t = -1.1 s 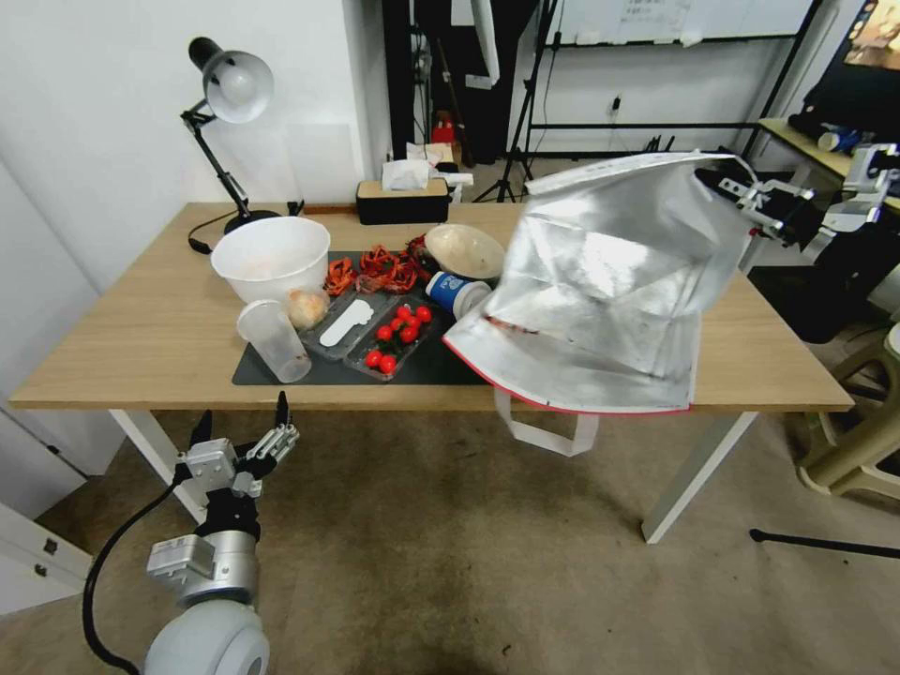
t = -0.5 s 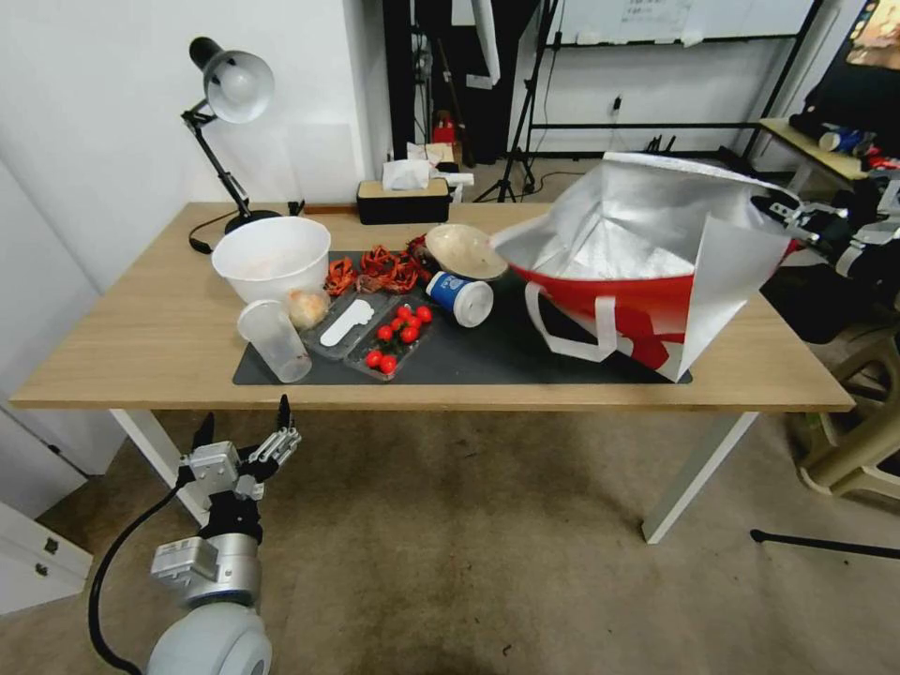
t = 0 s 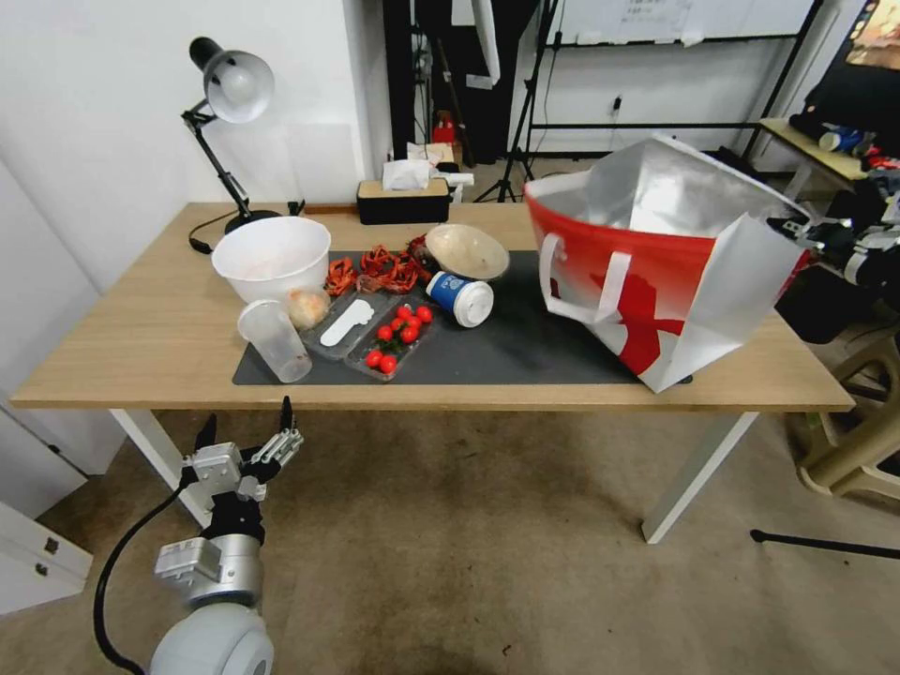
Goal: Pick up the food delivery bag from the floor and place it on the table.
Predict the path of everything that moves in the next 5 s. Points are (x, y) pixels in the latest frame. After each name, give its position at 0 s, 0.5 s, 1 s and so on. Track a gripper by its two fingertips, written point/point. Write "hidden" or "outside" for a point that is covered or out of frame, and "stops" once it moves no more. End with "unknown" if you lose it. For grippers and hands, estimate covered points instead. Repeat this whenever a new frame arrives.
red and white food delivery bag: (664, 259) (672, 260) (671, 260) (675, 260) (682, 263) stops
robot's left gripper: (217, 414)/(288, 397) (218, 416)/(289, 398) (214, 414)/(286, 397) (214, 415)/(286, 398) (215, 415)/(287, 397) (215, 414)/(287, 397) (205, 403)/(280, 387) (206, 403)/(283, 389) (224, 412)/(299, 402) (248, 430)/(322, 427) (250, 432)/(322, 430)
robot's right gripper: (775, 224)/(775, 224) (782, 235)/(782, 235) (768, 240)/(768, 240) (784, 235)/(771, 220) (818, 216)/(774, 187) (817, 184)/(754, 172) (777, 189)/(709, 193) (714, 263)/(643, 279) (729, 362)/(652, 369) (714, 424)/(642, 423) (716, 428)/(645, 428)

